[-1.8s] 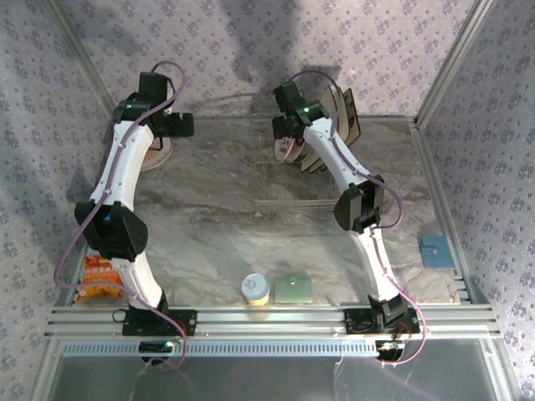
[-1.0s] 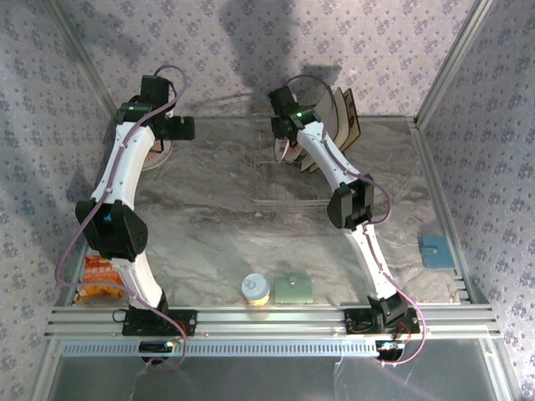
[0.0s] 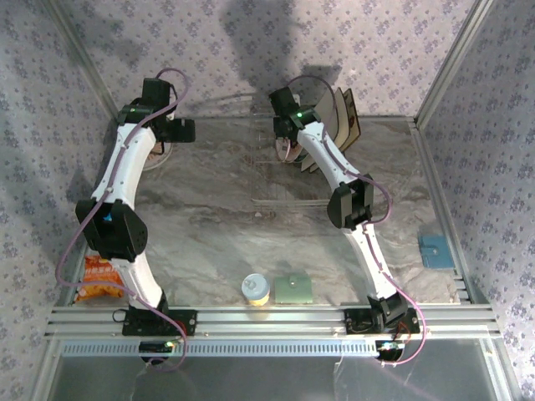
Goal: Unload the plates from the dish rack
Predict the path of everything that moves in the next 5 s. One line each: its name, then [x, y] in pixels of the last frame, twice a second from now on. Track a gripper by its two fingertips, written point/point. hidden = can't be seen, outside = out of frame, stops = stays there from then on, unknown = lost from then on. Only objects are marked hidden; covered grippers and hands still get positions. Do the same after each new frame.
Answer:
white plate with red characters: [283, 137] [284, 123] [285, 108] [282, 114] [277, 119] [272, 118] [273, 116] [269, 117] [255, 118] [247, 115] [243, 114]
robot's left gripper: [155, 135]/[187, 134] [155, 135]/[187, 134] [155, 134]/[187, 134] [156, 135]/[187, 134] [158, 134]/[189, 134] [160, 134]/[191, 134] [169, 133]/[198, 131] [209, 121]/[221, 112] [222, 120]/[229, 112] [226, 117]/[228, 115] [227, 116]/[227, 116]
robot's right gripper: [289, 129]/[291, 129] [293, 121]/[296, 121] [294, 100]/[296, 100] [291, 114]/[293, 114] [292, 118]/[293, 119] [288, 118]/[289, 119] [289, 117]/[290, 118] [285, 118]/[286, 119] [272, 117]/[272, 118] [262, 115]/[263, 116] [259, 114]/[260, 115]

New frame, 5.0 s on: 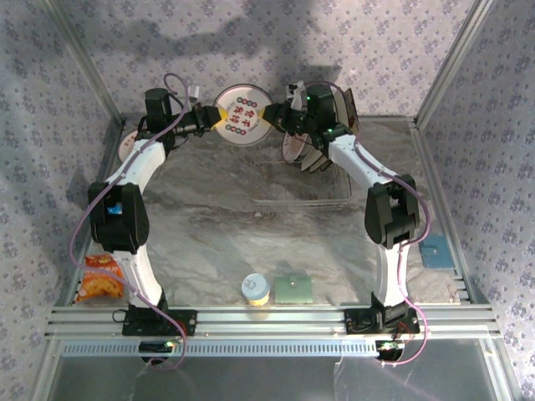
white plate with red characters: [243, 114] [240, 114] [199, 116] [157, 121] [146, 128] [143, 133] [141, 138] [139, 141] stops
robot's left gripper: [227, 116]/[227, 116] [224, 116]/[225, 115] [186, 118]/[187, 117] [144, 130]/[145, 130] [131, 135]/[132, 134] [130, 143]/[131, 142] [129, 145]/[130, 145] [127, 149]/[128, 148] [128, 147]/[128, 146] [130, 147]/[131, 145] [129, 150]/[135, 143]
robot's right gripper: [259, 114]/[260, 115] [253, 106]/[268, 118] [281, 103]/[309, 108] [342, 108]/[376, 109] [359, 117]/[393, 119] [359, 118]/[393, 120] [360, 117]/[394, 120] [359, 116]/[393, 119] [356, 116]/[389, 119] stops

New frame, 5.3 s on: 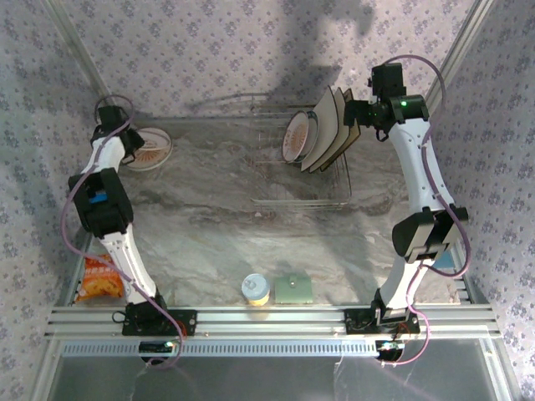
robot's left gripper: [128, 149]/[136, 143] [128, 156]/[137, 151] [129, 161]/[139, 154] [130, 166]/[143, 159] [127, 167]/[143, 159] [131, 133]/[161, 128] [159, 122]/[192, 123] [161, 128]/[193, 129] stops
robot's right gripper: [353, 116]/[386, 118] [352, 119]/[385, 121] [351, 118]/[384, 120] [351, 119]/[384, 122] [350, 119]/[383, 122] [334, 111]/[368, 111] [291, 117]/[321, 113] [288, 130]/[311, 127] [290, 129]/[308, 127] [293, 130]/[303, 129] [299, 129]/[300, 129]

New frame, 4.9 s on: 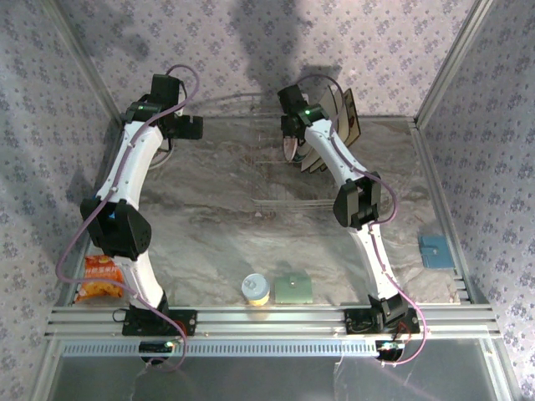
white plate with orange sunburst: [291, 135] [292, 135] [296, 126] [300, 113] [294, 118] [267, 116] [260, 115] [258, 114] [245, 114] [235, 116] [234, 116]
robot's left gripper: [162, 128]/[194, 130] [163, 129]/[194, 131] [163, 130]/[194, 132] [163, 130]/[194, 132] [159, 130]/[191, 132] [155, 132]/[186, 132] [159, 135]/[189, 134] [185, 127]/[201, 118] [210, 122]/[218, 114] [217, 120]/[219, 118] [217, 117]/[217, 117]
robot's right gripper: [295, 129]/[298, 129] [299, 129]/[301, 129] [302, 125]/[304, 125] [310, 106]/[312, 106] [307, 109]/[309, 109] [286, 113]/[287, 114] [278, 111]/[279, 112] [277, 114]/[278, 114] [263, 113]/[264, 114] [252, 114]/[253, 115] [244, 109]/[252, 116]

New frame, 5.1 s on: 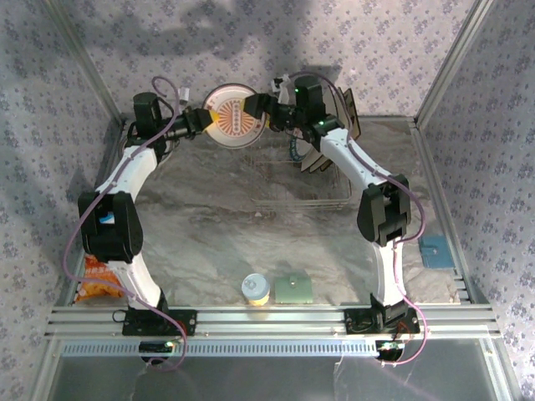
white plate with orange sunburst: [234, 116] [210, 109] [184, 119] [158, 129] [143, 137] [141, 142] [140, 143] [142, 146] [145, 146] stops
robot's left gripper: [217, 117]/[217, 117] [194, 114]/[194, 113] [146, 121]/[147, 120] [133, 140]/[133, 139] [131, 144]/[132, 143] [130, 148]/[130, 147] [129, 148]/[129, 146] [127, 155]/[133, 146] [122, 157]/[134, 147] [123, 159]/[136, 150] [121, 157]/[147, 147]
robot's right gripper: [241, 107]/[254, 116] [277, 94]/[304, 99] [348, 104]/[383, 107] [357, 116]/[392, 119] [358, 115]/[393, 118] [358, 115]/[392, 118] [356, 115]/[391, 118] [355, 115]/[389, 118] [354, 115]/[388, 118] [353, 115]/[388, 117] [347, 113]/[382, 114]

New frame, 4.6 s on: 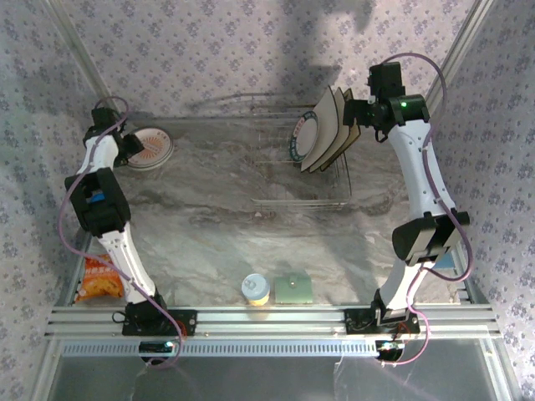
white plate with dark green rim: [304, 136] [304, 136] [304, 136] [304, 136] [304, 136] [301, 136] [299, 135] [302, 134] [306, 125] [311, 116] [312, 113]
robot's left gripper: [123, 158]/[137, 149] [122, 147]/[150, 139] [147, 120]/[179, 118] [147, 125]/[179, 124] stops
robot's right gripper: [353, 115]/[387, 118] [341, 109]/[376, 110] [294, 119]/[325, 114] [294, 129]/[323, 125] [297, 129]/[322, 127] [298, 130]/[312, 129] [301, 130]/[306, 130] [308, 129]/[310, 129] [309, 129]/[310, 129] [320, 111]/[322, 111] [325, 106]/[327, 106]

